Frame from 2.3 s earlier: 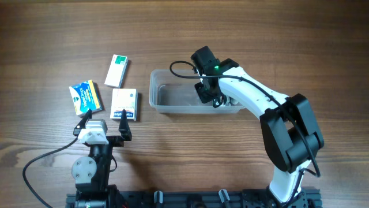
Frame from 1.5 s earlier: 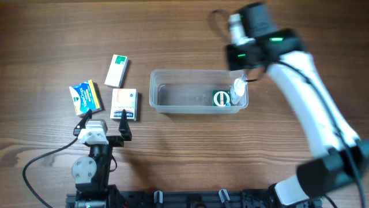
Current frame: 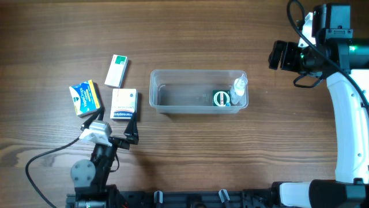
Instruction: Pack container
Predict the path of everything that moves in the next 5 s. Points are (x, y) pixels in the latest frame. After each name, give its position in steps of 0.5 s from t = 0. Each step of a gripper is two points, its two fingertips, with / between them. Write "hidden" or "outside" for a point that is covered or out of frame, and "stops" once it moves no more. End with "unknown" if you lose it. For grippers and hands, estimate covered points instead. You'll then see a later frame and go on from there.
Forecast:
white and blue Hansaplast box: (124, 105) (124, 105) (124, 105) (124, 105) (124, 105) (124, 105) (124, 105) (124, 105) (124, 105) (126, 103) (133, 94)
robot's left gripper: (104, 106)/(134, 112) (106, 103)/(134, 103) (107, 92)/(134, 86) (107, 100)/(133, 96) (109, 98)/(135, 96) (113, 97)/(139, 98) (111, 97)/(138, 98) (113, 102)/(139, 102) (114, 102)/(139, 102) (117, 104)/(136, 103) (114, 96)/(133, 95)

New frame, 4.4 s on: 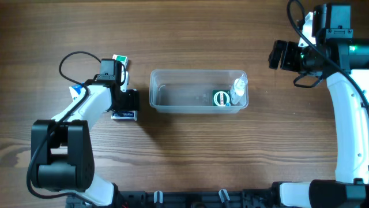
white and blue Hansaplast box: (125, 105) (131, 96) (138, 86) (145, 80) (154, 83) (163, 86) (169, 93) stops
robot's left gripper: (117, 104)/(137, 104) (116, 102)/(135, 101) (111, 78)/(132, 77) (140, 79)/(161, 78) (161, 81)/(181, 81) (158, 85)/(178, 86) (153, 86)/(181, 87) (157, 87)/(177, 87) (147, 76)/(161, 75) (69, 86)/(96, 69) (69, 96)/(95, 79)

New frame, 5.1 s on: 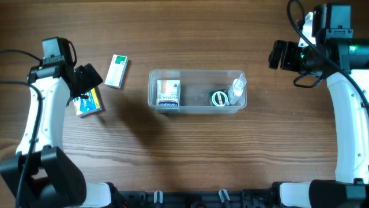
blue and yellow VapoDrops box: (85, 98) (85, 98) (85, 98) (85, 98) (85, 98) (85, 98) (85, 98) (86, 98) (85, 97) (83, 94) (81, 90)
robot's left gripper: (70, 97)/(95, 80) (67, 101)/(91, 84) (72, 102)/(95, 86) (72, 99)/(95, 84) (72, 99)/(96, 85) (73, 99)/(97, 88) (75, 102)/(99, 91) (77, 106)/(101, 94) (80, 108)/(100, 97) (81, 109)/(99, 99) (76, 99)/(93, 88)

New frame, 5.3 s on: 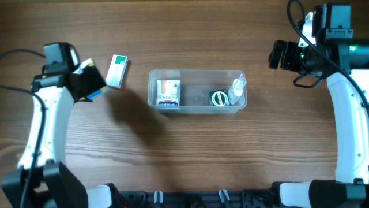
blue and yellow VapoDrops box: (89, 80) (138, 75) (177, 76) (197, 81) (195, 84) (193, 89) (193, 95) stops
robot's left gripper: (85, 88)/(104, 78) (130, 81)/(152, 78) (169, 80)/(190, 81) (188, 84)/(208, 86) (184, 88)/(205, 90) (183, 93)/(203, 94) (181, 93)/(204, 94) (168, 87)/(186, 85) (171, 86)/(171, 86) (170, 95)/(170, 95) (171, 96)/(172, 96)

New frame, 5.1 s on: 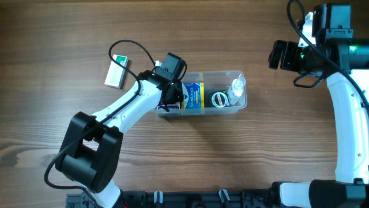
robot's left gripper: (171, 96)/(172, 96) (171, 96)/(172, 96) (166, 76)/(168, 76) (100, 65)/(115, 59) (88, 69)/(117, 66) (107, 66)/(132, 72) (102, 60)/(126, 65) (110, 67)/(132, 72) (109, 70)/(130, 74) (107, 72)/(128, 75) (106, 73)/(122, 75)

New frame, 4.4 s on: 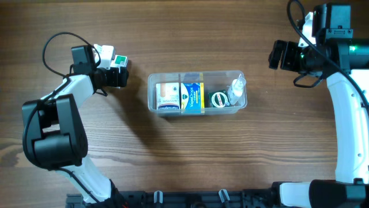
slim white and green box: (116, 72) (115, 72) (115, 69) (116, 63) (123, 72) (123, 72) (124, 72) (124, 71) (127, 59) (141, 61) (166, 87)
robot's left gripper: (107, 72)/(128, 75) (107, 73)/(123, 75) (108, 74)/(120, 76) (113, 54)/(127, 58) (122, 51)/(141, 59) (110, 64)/(135, 70) (114, 73)/(136, 79) (120, 73)/(129, 75) (116, 66)/(127, 68) (139, 61)/(151, 68) (162, 84)/(172, 95)

